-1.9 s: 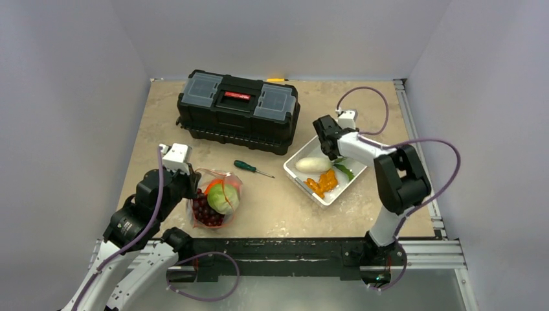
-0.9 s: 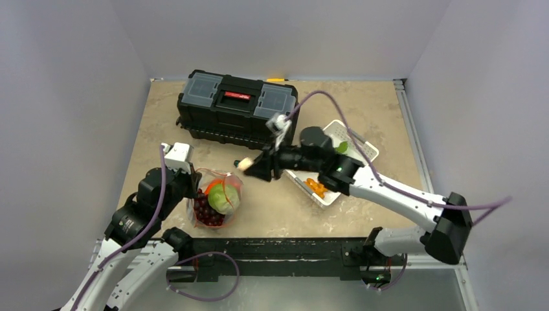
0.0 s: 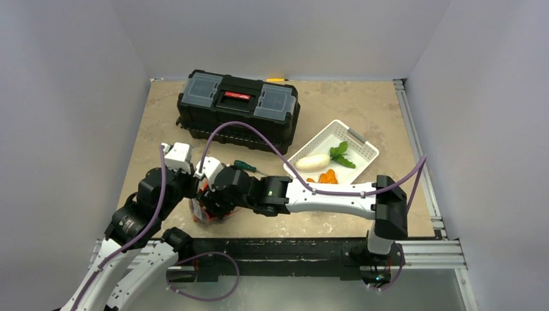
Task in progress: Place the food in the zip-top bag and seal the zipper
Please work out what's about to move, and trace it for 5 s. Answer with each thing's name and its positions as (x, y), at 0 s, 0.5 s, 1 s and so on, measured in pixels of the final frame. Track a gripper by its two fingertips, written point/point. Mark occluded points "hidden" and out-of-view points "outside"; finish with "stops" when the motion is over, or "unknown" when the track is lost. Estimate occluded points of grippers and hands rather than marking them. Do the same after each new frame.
clear zip-top bag with orange zipper: (215, 199) (223, 201) (229, 202) (229, 204) (229, 206) (229, 206) (229, 203) (237, 196) (241, 197) (246, 201) (252, 205)
beige garlic bulb: hidden hidden (237, 221) (236, 223) (236, 226) (233, 227) (224, 222) (218, 209) (219, 207) (222, 205) (226, 203)
green cabbage: hidden hidden (238, 201) (239, 203) (240, 205) (241, 207) (240, 204) (243, 200) (245, 202) (248, 202) (250, 203)
red peach: hidden hidden (239, 184) (240, 185) (241, 186) (244, 188) (257, 196) (269, 204) (270, 203) (273, 208) (275, 214)
dark red grapes: (208, 213) (215, 212) (220, 212) (220, 213) (221, 214) (221, 215) (219, 208) (239, 216) (240, 217) (243, 218) (247, 219)
dark green cucumber: hidden hidden hidden hidden hidden hidden hidden (278, 210) (279, 209) (281, 215) (282, 221)
robot's left gripper: (200, 174)/(200, 174) (203, 175)/(203, 175) (235, 190)/(235, 190) (239, 194)/(239, 194) (238, 193)/(238, 193) (237, 193)/(237, 193) (232, 185)/(235, 187) (229, 155)/(239, 169) (253, 168)/(257, 199) (252, 183)/(253, 190) (254, 186)/(254, 186)
robot's right gripper: (208, 205)/(219, 189) (224, 194)/(239, 174) (267, 198)/(274, 171) (260, 195)/(265, 169) (257, 207)/(258, 181) (255, 196)/(256, 190) (245, 190)/(245, 190) (246, 179)/(246, 179) (250, 183)/(250, 183) (258, 189)/(258, 189) (256, 191)/(262, 178)

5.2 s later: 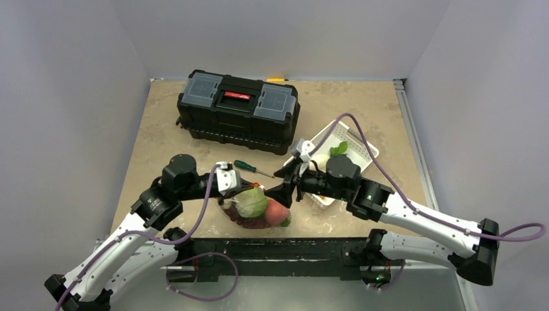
robot's left gripper: (254, 186)/(254, 186) (253, 185)/(253, 185) (252, 183)/(253, 186) (254, 171)/(258, 197) (261, 182)/(262, 194) (262, 184)/(262, 191) (262, 186)/(262, 187) (260, 184)/(260, 185) (260, 184)/(260, 185) (260, 185)/(260, 186) (256, 177)/(259, 193)
robot's right gripper: (264, 192)/(272, 176) (263, 206)/(267, 187) (256, 192)/(257, 188) (256, 196)/(256, 196) (254, 199)/(254, 199) (254, 197)/(254, 197) (256, 191)/(256, 191) (267, 184)/(267, 184) (263, 198)/(267, 184) (255, 192)/(255, 192) (262, 191)/(262, 191)

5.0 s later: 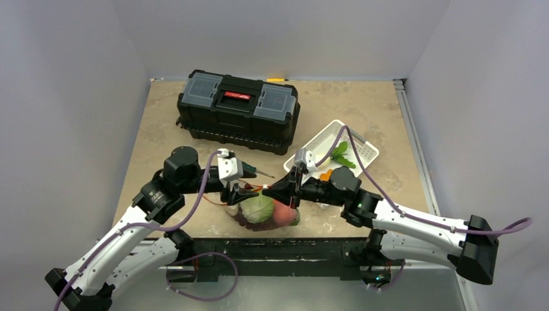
robot's left gripper: (256, 177)/(259, 192) (257, 180)/(259, 191) (259, 187)/(260, 188) (260, 188)/(260, 188) (259, 188)/(259, 188) (259, 188)/(259, 188) (259, 190)/(259, 190) (259, 190)/(259, 190) (258, 190)/(258, 190) (259, 190)/(259, 190) (258, 182)/(259, 194)
robot's right gripper: (262, 191)/(262, 191) (263, 192)/(263, 192) (262, 192)/(262, 192) (262, 188)/(265, 180) (263, 192)/(264, 185) (261, 192)/(262, 187) (261, 188)/(261, 188) (257, 187)/(257, 186) (256, 191)/(257, 183) (265, 195)/(266, 187) (268, 188)/(268, 188)

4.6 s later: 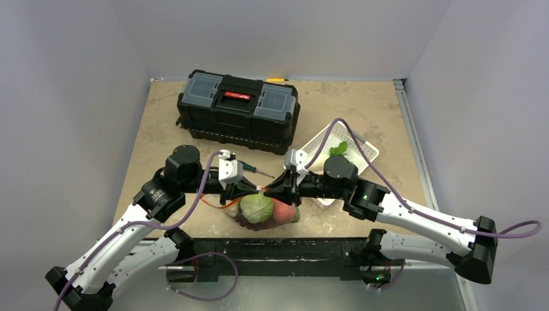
robot's right gripper: (264, 193)/(264, 190) (269, 187)/(269, 187) (269, 188)/(270, 186) (262, 187)/(264, 176) (262, 186)/(262, 185) (257, 187)/(257, 185) (252, 192)/(252, 185) (266, 200)/(267, 185) (262, 191)/(262, 191) (263, 185)/(263, 185) (264, 184)/(264, 184)

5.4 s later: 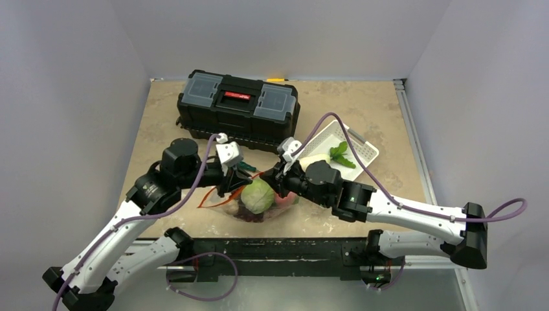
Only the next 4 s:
clear zip-top bag with orange zipper: (251, 198) (244, 195) (247, 193) (244, 203) (242, 207) (244, 195) stops
beige garlic bulb: (231, 207) (229, 209) (231, 207) (233, 207) hidden (217, 194) (214, 188) stops
green cabbage: (257, 196) (252, 194) (255, 192) (250, 203) (243, 201) (243, 180) stops
red peach: (284, 195) (269, 186) (271, 185) (272, 196) (272, 201) (270, 190) stops
dark red grapes: (251, 213) (246, 212) (247, 210) (248, 210) hidden (243, 209) stops
robot's left gripper: (251, 179)/(252, 180) (229, 200)/(230, 201) (212, 211)/(213, 211) (183, 199)/(201, 207) (141, 197)/(165, 204) (144, 203)/(166, 210) (150, 203)/(171, 211) (142, 199)/(164, 205) (121, 190)/(144, 196)
robot's right gripper: (262, 173)/(262, 173) (276, 164)/(276, 164) (278, 161)/(278, 161) (264, 175)/(264, 175) (226, 185)/(226, 185) (250, 161)/(250, 161) (247, 163)/(262, 156) (295, 144)/(323, 136) (349, 142)/(378, 142)

